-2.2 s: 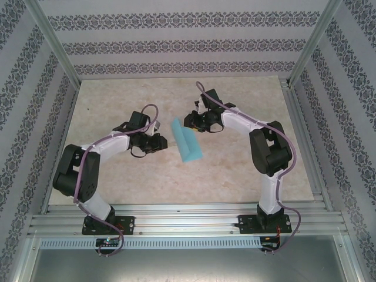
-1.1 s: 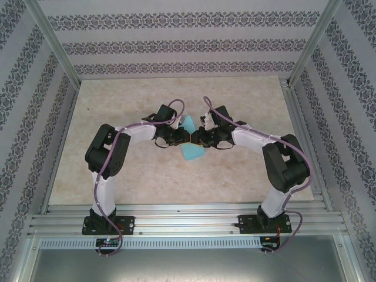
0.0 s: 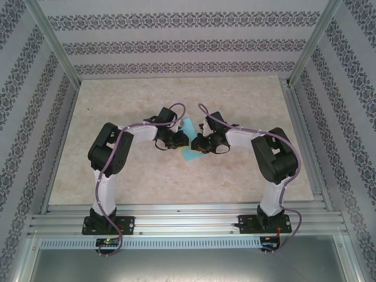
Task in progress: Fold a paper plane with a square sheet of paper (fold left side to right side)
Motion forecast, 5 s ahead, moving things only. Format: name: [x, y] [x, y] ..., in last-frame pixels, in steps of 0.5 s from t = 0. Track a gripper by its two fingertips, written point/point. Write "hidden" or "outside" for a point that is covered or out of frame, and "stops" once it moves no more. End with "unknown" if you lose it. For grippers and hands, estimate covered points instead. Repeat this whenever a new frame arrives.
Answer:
robot's left gripper: [186, 146]/[188, 146] [185, 146]/[188, 145] [180, 138]/[183, 137] [179, 137]/[182, 135] [178, 130]/[181, 129] [174, 124]/[177, 123] [163, 119]/[166, 118] [183, 125]/[185, 124] stops
robot's right gripper: [191, 149]/[193, 150] [193, 154]/[195, 154] [194, 154]/[195, 154] [194, 154]/[195, 155] [193, 153]/[195, 154] [193, 153]/[195, 153] [193, 153]/[195, 153] [193, 153]/[195, 153] [191, 147]/[193, 148] [179, 147]/[179, 147] [179, 150]/[179, 150]

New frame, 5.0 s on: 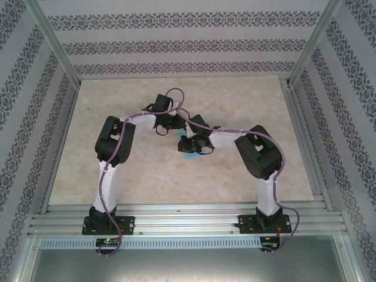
robot's left gripper: [182, 126]/[185, 125] [182, 126]/[185, 125] [182, 126]/[185, 125] [179, 115]/[185, 114] [163, 138]/[170, 137] [162, 139]/[170, 139] [171, 149]/[179, 153] [186, 155]/[194, 162] [191, 152]/[198, 158] [193, 154]/[194, 154] [192, 153]/[192, 153]
robot's right gripper: [179, 150]/[179, 150] [182, 156]/[182, 156] [186, 163]/[187, 163] [197, 142]/[203, 144] [198, 146]/[203, 148] [195, 148]/[200, 150] [194, 144]/[198, 146] [194, 143]/[197, 145] [195, 141]/[198, 143] stops

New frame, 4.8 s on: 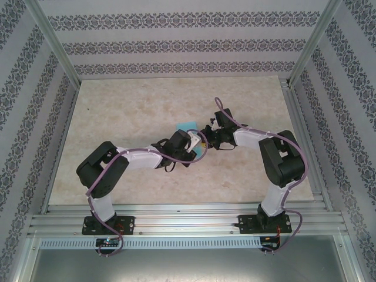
robot's left gripper: [193, 154]/[193, 154] [188, 152]/[188, 152] [185, 149]/[185, 149] [184, 147]/[184, 147] [182, 146]/[182, 146] stops
robot's right gripper: [195, 141]/[197, 143] [201, 134]/[205, 137] [197, 153]/[198, 153] stops

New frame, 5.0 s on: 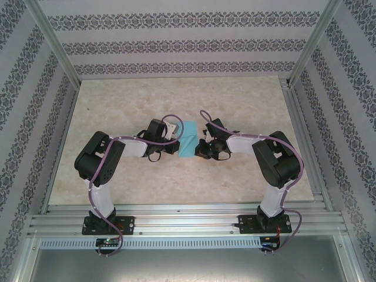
robot's left gripper: [179, 146]/[179, 146] [179, 146]/[179, 146] [179, 146]/[179, 146] [179, 146]/[179, 146] [179, 146]/[179, 146] [176, 142]/[177, 142] [177, 144]/[178, 145] [182, 148]/[184, 148] [181, 152]/[182, 152] stops
robot's right gripper: [195, 155]/[196, 156] [194, 150]/[195, 151] [185, 140]/[186, 140] [184, 143]/[185, 144] [185, 144]/[185, 145] [184, 146]/[185, 146] [184, 146]/[185, 146] [184, 146]/[185, 146] [184, 145]/[185, 146] [186, 141]/[188, 142] [188, 140]/[190, 141]

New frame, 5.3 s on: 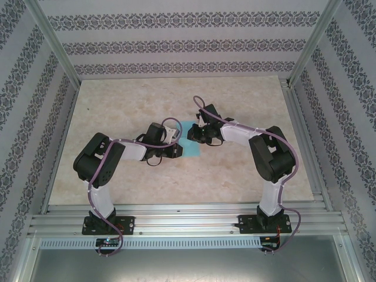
robot's left gripper: [182, 152]/[183, 152] [182, 152]/[183, 153] [183, 152]/[184, 153] [184, 152]/[185, 152] [186, 151]/[186, 151] [186, 151]/[186, 151] [186, 151]/[186, 151] [186, 151]/[186, 151] [182, 156]/[182, 156] [178, 160]/[178, 160] [188, 149]/[189, 149]
robot's right gripper: [188, 138]/[191, 139] [188, 140]/[190, 140] [190, 144]/[191, 144] [186, 144]/[187, 144] [190, 143]/[192, 143] [200, 137]/[201, 137] [196, 135]/[198, 136] [190, 141]/[191, 141] [190, 141]/[191, 142] [190, 141]/[191, 141] [193, 136]/[196, 137]

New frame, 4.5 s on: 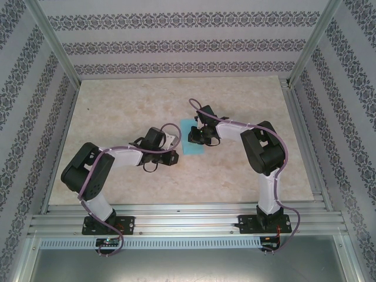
robot's left gripper: [178, 160]/[178, 160] [188, 149]/[189, 149] [194, 150]/[196, 151] [194, 145]/[197, 145] [191, 141]/[193, 141] [190, 144]/[192, 144] [190, 143]/[192, 143] [186, 140]/[189, 140] [188, 133]/[190, 133] [186, 137]/[188, 138] [186, 138]/[188, 138]
robot's right gripper: [190, 141]/[191, 141] [193, 136]/[196, 136] [206, 132]/[209, 133] [212, 138]/[214, 139] [214, 142]/[216, 143] [207, 143]/[209, 143] [196, 135]/[198, 136] [195, 136]/[197, 136] [195, 136]/[197, 136] [195, 135]/[197, 136] [192, 141]/[192, 141]

